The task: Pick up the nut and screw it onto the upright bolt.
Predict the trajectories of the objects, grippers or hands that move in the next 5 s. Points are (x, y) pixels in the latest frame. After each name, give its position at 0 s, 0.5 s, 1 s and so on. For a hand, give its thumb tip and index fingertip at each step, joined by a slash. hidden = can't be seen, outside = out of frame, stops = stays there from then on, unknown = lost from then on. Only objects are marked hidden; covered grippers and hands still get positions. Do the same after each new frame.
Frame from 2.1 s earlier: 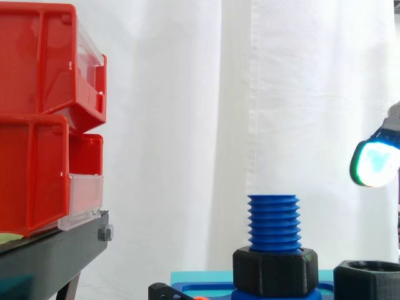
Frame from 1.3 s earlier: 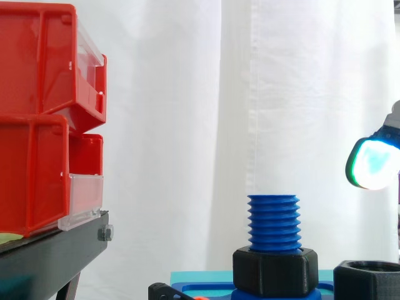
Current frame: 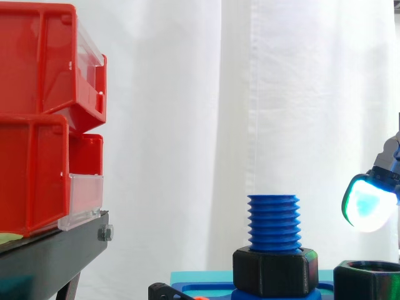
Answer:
black hex nut: (377, 284) (377, 284) (377, 284) (377, 284) (377, 284) (377, 284) (374, 284) (373, 280) (374, 272) (384, 235) (365, 137)
five-fingered robot hand with glowing fingertips: (399, 238)/(365, 223) (399, 247)/(357, 230) (399, 254)/(354, 238) (399, 261)/(351, 246) (399, 268)/(348, 253) (399, 277)/(347, 260) (399, 284)/(352, 268) (399, 279)/(357, 267) (399, 269)/(362, 262) (399, 228)/(372, 235) (380, 117)/(348, 156)

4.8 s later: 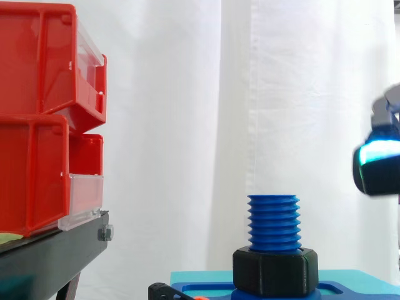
black hex nut: (396, 175) (319, 80) (284, 121) (264, 150) (268, 164) (272, 178) (273, 179) (273, 184) (273, 192) stops
five-fingered robot hand with glowing fingertips: (399, 163)/(381, 186) (351, 49)/(299, 110) (313, 98)/(271, 139) (292, 133)/(255, 162) (297, 146)/(257, 176) (302, 160)/(260, 189) (303, 162)/(260, 190) (304, 169)/(259, 195) (305, 181)/(258, 206) (307, 185)/(259, 214) (309, 189)/(255, 218)

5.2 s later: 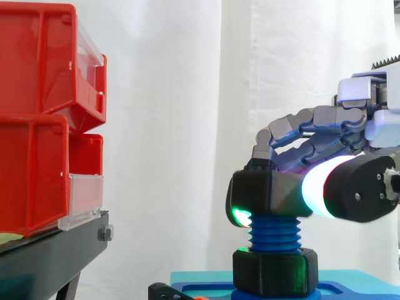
five-fingered robot hand with glowing fingertips: (309, 191)/(252, 219) (308, 169)/(223, 203) (297, 118)/(211, 179) (291, 90)/(201, 160) (299, 78)/(197, 149) (306, 101)/(207, 170) (310, 125)/(217, 187) (309, 145)/(234, 200) (308, 166)/(250, 213) (311, 161)/(237, 207) (315, 149)/(216, 196)

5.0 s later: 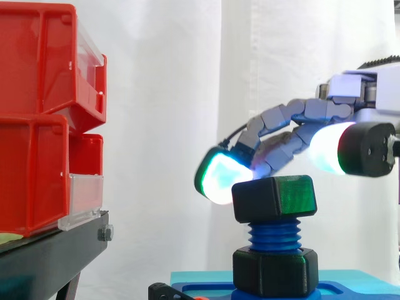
five-fingered robot hand with glowing fingertips: (315, 149)/(216, 196) (316, 69)/(192, 136) (306, 53)/(168, 149) (305, 84)/(198, 193) (302, 113)/(212, 200) (304, 134)/(231, 200) (301, 149)/(258, 209) (287, 62)/(192, 123) (280, 57)/(155, 128) (285, 94)/(162, 171) (295, 135)/(194, 212)

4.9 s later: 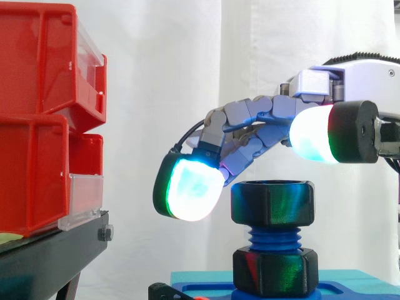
black hex nut: (273, 204) (274, 205) (275, 206) (276, 206) (276, 206) (276, 206) (276, 206) (276, 206) (278, 206) (282, 205) (283, 205)
five-fingered robot hand with glowing fingertips: (296, 134)/(189, 212) (292, 137)/(211, 213) (287, 139)/(233, 213) (284, 129)/(241, 201) (285, 90)/(206, 153) (286, 79)/(167, 133) (296, 108)/(172, 166) (301, 119)/(186, 183) (303, 131)/(200, 193) (306, 149)/(214, 203) (304, 154)/(221, 204)

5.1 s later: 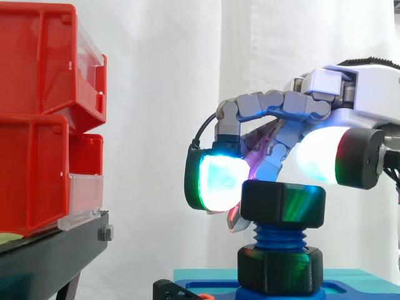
five-fingered robot hand with glowing fingertips: (303, 154)/(223, 203) (302, 154)/(224, 202) (308, 161)/(232, 209) (310, 135)/(208, 177) (311, 100)/(177, 135) (321, 76)/(173, 154) (327, 116)/(196, 194) (324, 122)/(209, 202) (319, 131)/(218, 204) (317, 135)/(226, 203) (316, 137)/(233, 203)

